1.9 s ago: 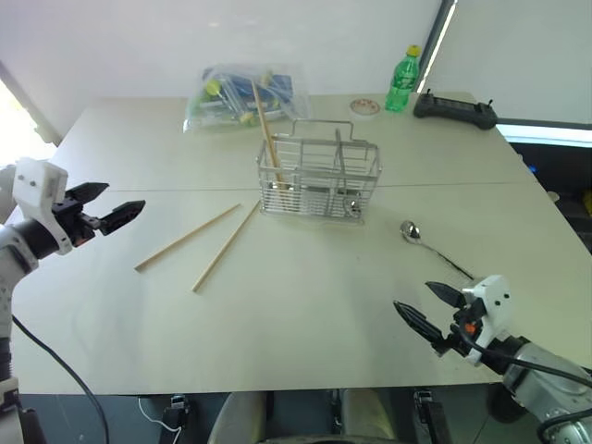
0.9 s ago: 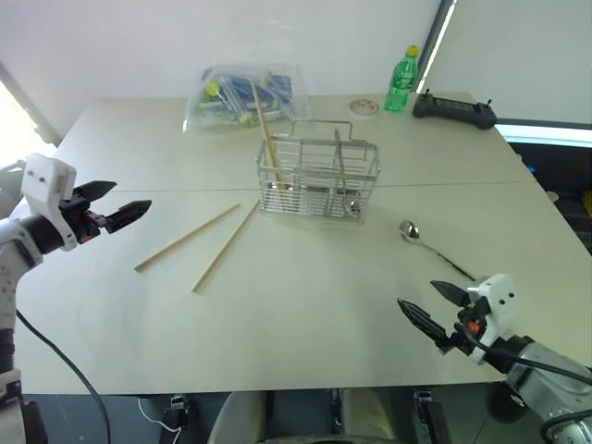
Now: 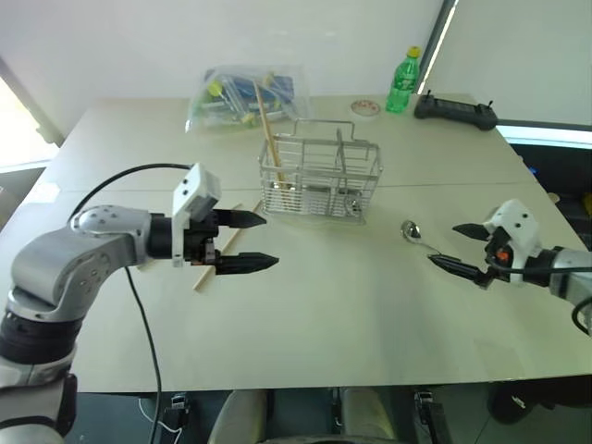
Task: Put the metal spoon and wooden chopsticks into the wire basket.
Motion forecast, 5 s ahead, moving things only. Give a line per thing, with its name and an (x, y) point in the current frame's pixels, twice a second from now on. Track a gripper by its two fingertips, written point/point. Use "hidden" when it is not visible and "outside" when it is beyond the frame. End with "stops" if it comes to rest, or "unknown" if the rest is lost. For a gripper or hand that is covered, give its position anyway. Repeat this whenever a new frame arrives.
metal spoon: (437, 251) (437, 251) (436, 245) (433, 231) (430, 217) (393, 151) (358, 105) (356, 152) (354, 168) (364, 168) (369, 168)
left gripper: (267, 221)/(279, 260) (275, 224)/(286, 265) (277, 217)/(288, 260) (274, 201)/(288, 242) (272, 185)/(287, 225) (272, 167)/(289, 205) (267, 151)/(286, 187) (260, 143)/(281, 178) (242, 145)/(261, 179) (229, 173)/(246, 202) (225, 194)/(239, 217)
right gripper: (452, 228)/(427, 256) (440, 235)/(420, 260) (432, 231)/(416, 251) (426, 219)/(416, 233) (420, 207)/(415, 214) (386, 142)/(382, 145) (357, 93)/(351, 97) (388, 100)/(362, 103) (448, 84)/(410, 109) (419, 168)/(390, 201) (407, 222)/(381, 258)

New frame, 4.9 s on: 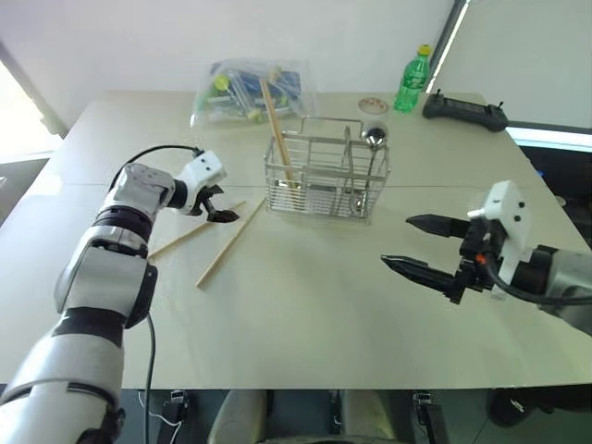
wooden chopstick: (191, 233) (194, 232) (191, 198) (172, 121) (229, 93) (287, 65) (295, 120) (301, 129) stops
left gripper: (224, 191)/(240, 217) (228, 204)/(236, 215) (213, 168)/(218, 171) (162, 76)/(167, 79) (223, 38)/(229, 39) (285, 0)/(291, 0) (301, 39)/(317, 42) (246, 22)/(287, 23) (215, 123)/(249, 138) (225, 189)/(250, 210) (239, 190)/(261, 211)
right gripper: (405, 220)/(380, 257) (414, 228)/(386, 263) (416, 231)/(389, 266) (413, 230)/(388, 265) (413, 233)/(385, 265) (412, 235)/(383, 265) (417, 231)/(386, 259) (420, 221)/(389, 249) (412, 213)/(382, 244) (406, 208)/(378, 239) (408, 205)/(379, 235)

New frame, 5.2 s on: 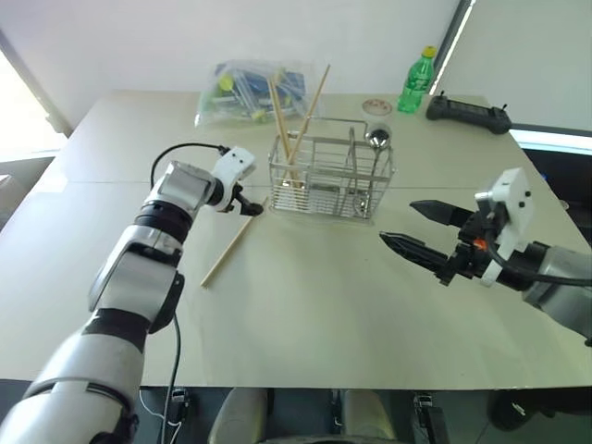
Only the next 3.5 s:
wooden chopstick: (234, 241) (234, 241) (236, 241) (216, 231) (199, 133) (240, 50) (284, 73) (283, 91)
left gripper: (243, 189)/(264, 210) (248, 191)/(266, 211) (260, 203)/(265, 207) (250, 199)/(254, 203) (200, 76)/(206, 78) (230, 0)/(237, 0) (286, 5)/(292, 6) (288, 13)/(294, 15)
right gripper: (409, 203)/(379, 233) (410, 203)/(379, 234) (411, 205)/(379, 235) (414, 204)/(383, 233) (422, 195)/(389, 223) (427, 183)/(393, 211) (429, 166)/(392, 192) (421, 161)/(383, 185)

